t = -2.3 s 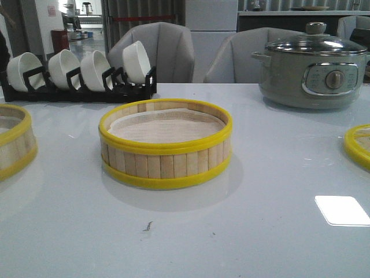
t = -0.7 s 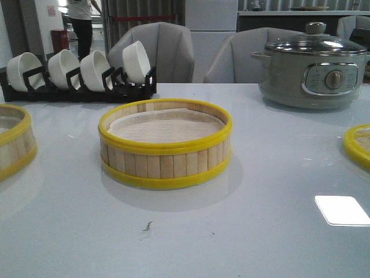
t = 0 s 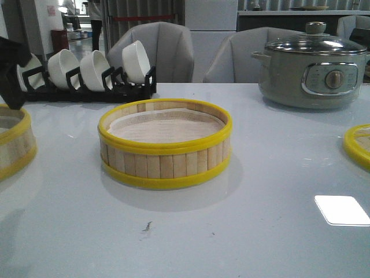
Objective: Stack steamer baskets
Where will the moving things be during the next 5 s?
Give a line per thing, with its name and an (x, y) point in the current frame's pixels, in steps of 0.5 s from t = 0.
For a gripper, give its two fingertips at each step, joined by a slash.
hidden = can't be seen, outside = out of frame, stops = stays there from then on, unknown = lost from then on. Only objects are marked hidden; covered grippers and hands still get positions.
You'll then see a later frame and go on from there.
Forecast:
bamboo steamer basket: (14, 141) (14, 141) (12, 143) (20, 118) (85, 102) (145, 106) (165, 108) stops
left gripper: (17, 108)/(0, 104) (24, 144)/(5, 134) (19, 144)/(6, 136) (44, 108)/(32, 102) (133, 82)/(119, 78) (208, 95)/(192, 90) (232, 108)/(216, 101) (232, 107)/(215, 100) outside outside outside

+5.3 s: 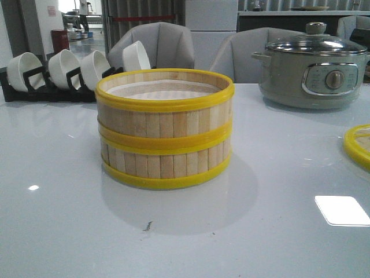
woven steamer lid: (360, 146) (360, 146) (360, 146) (360, 146) (360, 146) (360, 146) (360, 146) (360, 146) (359, 146) (358, 144) (352, 120)

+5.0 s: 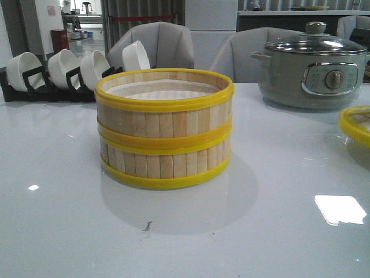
woven steamer lid: (357, 125) (297, 64) (221, 50) (167, 71) (165, 80) (163, 78) (163, 79) stops
right gripper: outside (269, 13)/(285, 13) (218, 24)/(234, 24) (163, 46)/(179, 46) (160, 55)/(175, 55) (157, 54)/(174, 54) (157, 56)/(173, 56) (156, 57)/(173, 57) (155, 58)/(173, 58) outside outside

